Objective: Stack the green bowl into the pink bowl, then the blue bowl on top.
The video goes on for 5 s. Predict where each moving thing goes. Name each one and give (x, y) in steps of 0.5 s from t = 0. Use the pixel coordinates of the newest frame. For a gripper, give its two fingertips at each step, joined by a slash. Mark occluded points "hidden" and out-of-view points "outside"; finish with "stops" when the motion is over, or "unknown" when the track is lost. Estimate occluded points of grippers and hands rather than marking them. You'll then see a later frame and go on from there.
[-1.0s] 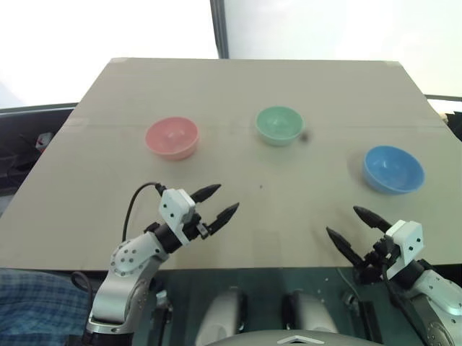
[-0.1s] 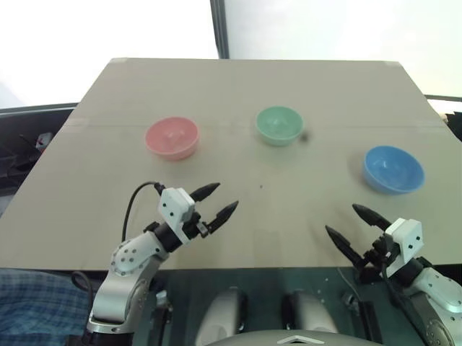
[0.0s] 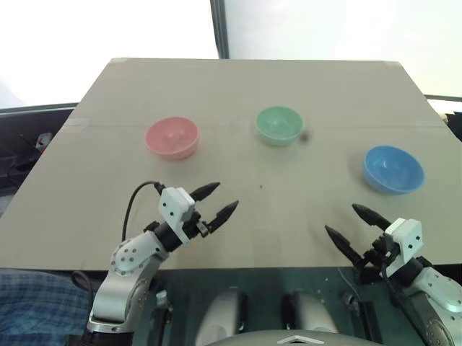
pink bowl: (173, 138) (173, 138) (173, 138) (170, 135) (166, 130) (216, 135) (253, 174) (261, 187) (257, 188) stops
blue bowl: (393, 170) (393, 170) (393, 170) (393, 170) (393, 170) (391, 169) (393, 170) (391, 169) (383, 164) (387, 165) (387, 165)
left gripper: (220, 182)/(239, 200) (209, 162)/(229, 177) (170, 147)/(191, 156) (164, 145)/(179, 151) (173, 146)/(178, 151) (221, 157)/(224, 161) (249, 201)/(250, 207) (258, 180)/(252, 219) (207, 130)/(225, 151) (174, 130)/(197, 149) (151, 131)/(178, 149)
right gripper: (352, 205)/(325, 225) (344, 177)/(318, 207) (342, 171)/(316, 203) (344, 170)/(316, 200) (346, 170)/(318, 198) (347, 169)/(318, 197) (346, 167)/(317, 195) (347, 169)/(318, 197) (340, 141)/(315, 167) (295, 113)/(282, 142) (264, 127)/(254, 146)

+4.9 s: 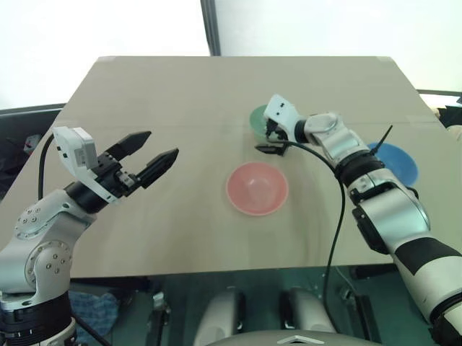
green bowl: (272, 124) (273, 124) (273, 129) (270, 155) (265, 168) (261, 179) stops
blue bowl: (388, 166) (383, 163) (385, 164) (388, 166) (390, 168) (393, 168) (394, 168) (400, 162) (321, 131) (268, 160) (262, 173)
left gripper: (152, 131)/(178, 149) (151, 133)/(179, 150) (164, 132)/(189, 151) (182, 129)/(204, 150) (202, 130)/(219, 154) (224, 128)/(236, 156) (238, 127)/(248, 156) (236, 130)/(246, 159) (203, 132)/(218, 158) (184, 147)/(200, 173) (185, 153)/(201, 178)
right gripper: (266, 124)/(254, 147) (258, 137)/(256, 141) (265, 150)/(263, 155) (280, 177)/(278, 186) (326, 170)/(318, 185) (373, 168)/(359, 189) (384, 177)/(378, 189) (379, 182)/(374, 187) (311, 159)/(307, 163) (273, 186)/(270, 193) (313, 176)/(304, 197)

